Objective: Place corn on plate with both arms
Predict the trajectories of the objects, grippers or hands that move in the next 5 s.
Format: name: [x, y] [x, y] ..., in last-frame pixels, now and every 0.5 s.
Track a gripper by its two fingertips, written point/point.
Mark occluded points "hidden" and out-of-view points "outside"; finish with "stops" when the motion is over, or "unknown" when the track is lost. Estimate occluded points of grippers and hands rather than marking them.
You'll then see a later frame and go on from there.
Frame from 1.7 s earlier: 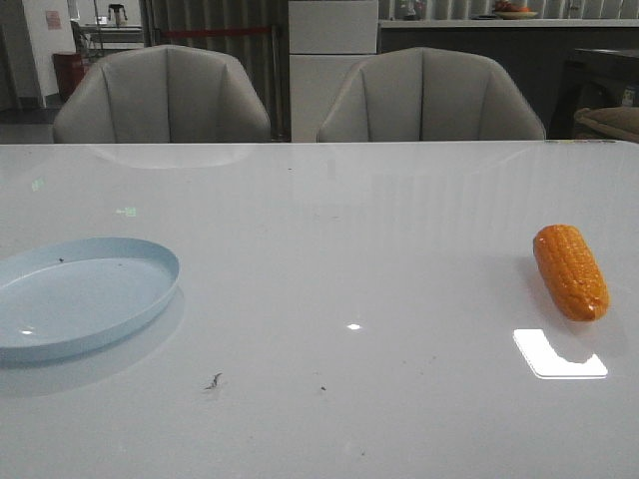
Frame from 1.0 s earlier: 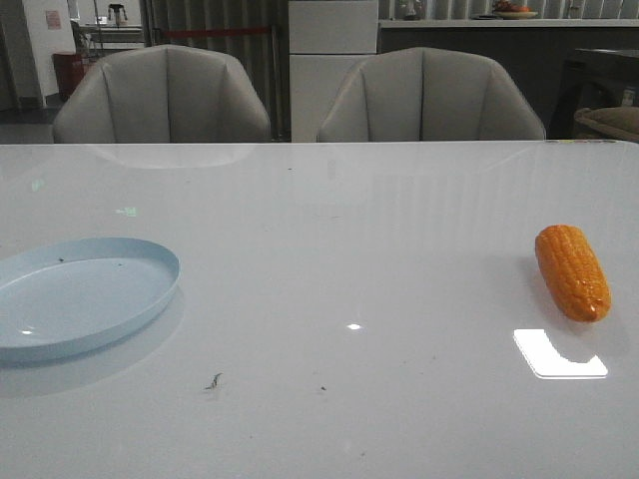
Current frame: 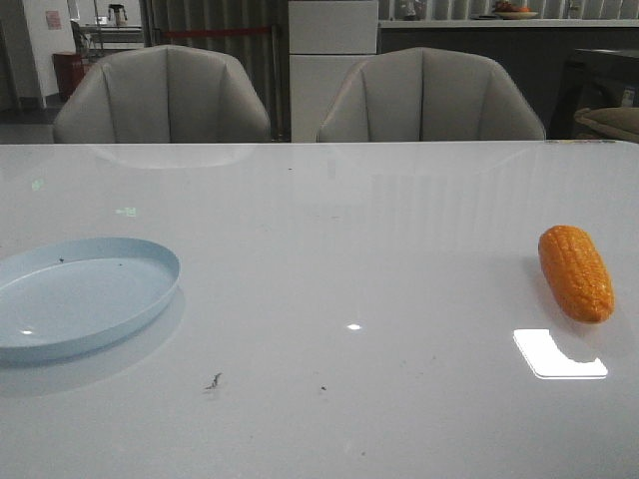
light blue plate: [62, 298] [62, 298] [62, 298] [62, 298] [62, 298] [63, 297] [63, 295] [107, 259] [226, 253] [301, 256] [301, 275]
robot's left gripper: outside outside outside outside outside outside/[22, 256] outside/[3, 272] [28, 174]/[41, 172] [177, 113]/[190, 110] [239, 222]/[252, 221] [225, 241]/[262, 239]

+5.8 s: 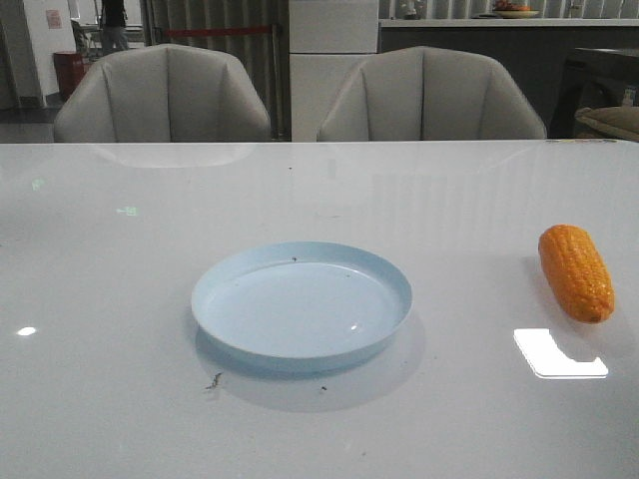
orange corn cob: [576, 273] [576, 273] [576, 273] [576, 273] [576, 272] [523, 235] [369, 257] [322, 290] stops
robot's right gripper: outside outside [601, 156]/outside [536, 236]/[605, 243] [533, 277]/[596, 283] [479, 231]/[528, 234] [288, 228]/[337, 224] [273, 286]/[324, 277] [254, 227]/[314, 223] outside outside

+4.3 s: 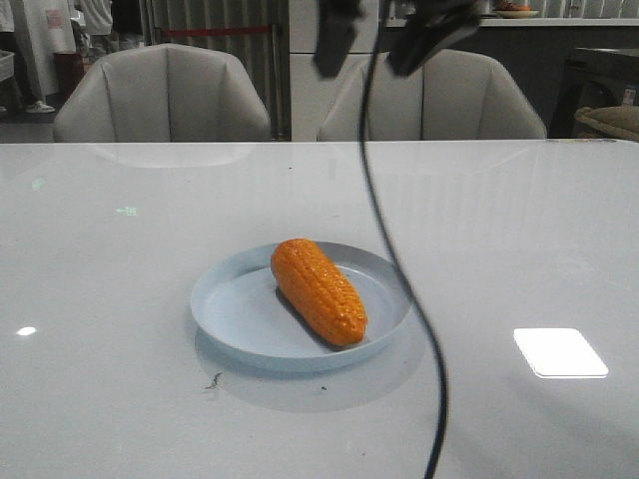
robot's right gripper: [339, 37]/[402, 48] outside outside outside outside outside outside outside outside outside outside

